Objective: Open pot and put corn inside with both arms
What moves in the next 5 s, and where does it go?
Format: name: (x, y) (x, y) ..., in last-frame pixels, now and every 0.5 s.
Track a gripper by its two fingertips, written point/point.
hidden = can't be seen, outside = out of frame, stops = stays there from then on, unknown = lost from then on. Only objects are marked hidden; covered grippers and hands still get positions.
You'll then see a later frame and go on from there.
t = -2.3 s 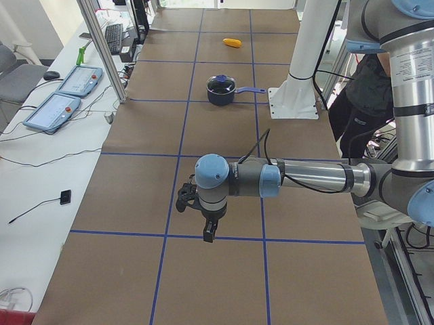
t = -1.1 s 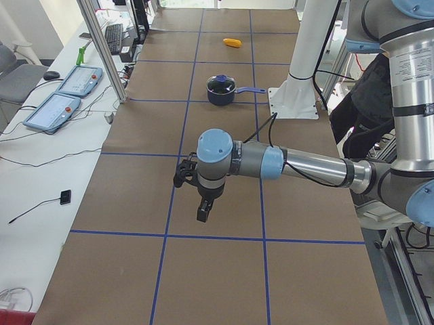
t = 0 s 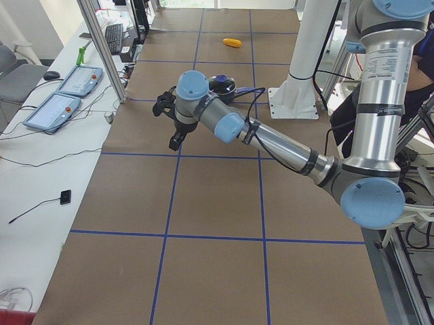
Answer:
glass lid with blue knob: (221, 84) (221, 84) (221, 84) (221, 84) (221, 84) (221, 84) (222, 87) (222, 91) (223, 96) (227, 120) (231, 145)
robot's left gripper: (176, 146)/(188, 128) (186, 113)/(191, 98) (206, 90)/(205, 78) (216, 81)/(214, 71) (223, 83)/(220, 74) (224, 85)/(220, 76) (223, 84)/(221, 78) (225, 80)/(223, 74) (224, 93)/(225, 86) (222, 120)/(226, 113) (228, 145)/(235, 138)

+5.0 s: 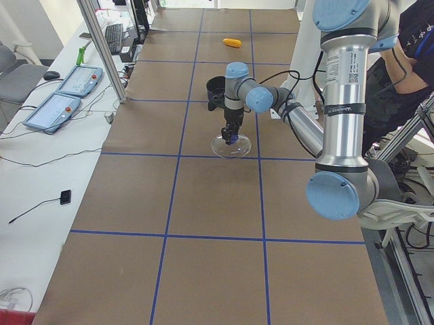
glass lid with blue knob: (231, 145) (225, 163) (220, 179) (219, 183) stops
robot's left gripper: (228, 145)/(235, 138) (222, 164)/(230, 158) (216, 179)/(224, 172) (214, 181)/(224, 174) (209, 182)/(222, 170) (198, 193)/(206, 175) (201, 215)/(207, 192) (203, 223)/(208, 199) stops
robot's right gripper: (211, 4)/outside (211, 4)/outside (211, 4)/outside (211, 4)/outside (211, 4)/outside (211, 5)/(209, 0) (208, 12)/(208, 8) (215, 27)/(215, 22) (224, 37)/(225, 31) (227, 44)/(228, 38) (229, 48)/(230, 43)

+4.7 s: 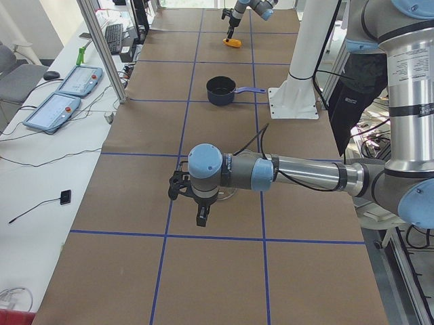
yellow corn cob: (232, 43) (226, 45) (221, 48) (217, 53) (217, 64) (218, 76) (220, 89) stops
robot's left gripper: (203, 221)/(208, 197) (203, 221)/(208, 197) (204, 221)/(209, 197) (213, 227)/(216, 202) (216, 229)/(219, 204) stops
robot's right gripper: (228, 47)/(229, 40) (229, 48)/(229, 45) (223, 51)/(223, 49) (211, 56)/(211, 55) (205, 69)/(207, 67) (213, 83)/(215, 80) (210, 82)/(213, 76) (189, 61)/(191, 54) (193, 35)/(192, 28) (211, 17)/(209, 12) (217, 14)/(216, 8)

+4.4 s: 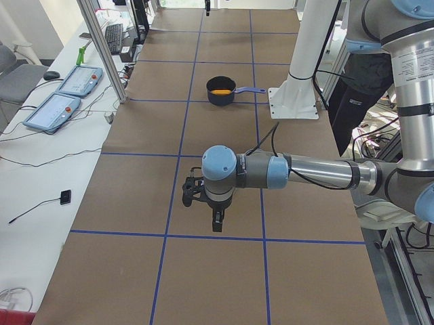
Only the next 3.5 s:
robot's right gripper: (209, 19)/(208, 13) (217, 14)/(215, 8) stops

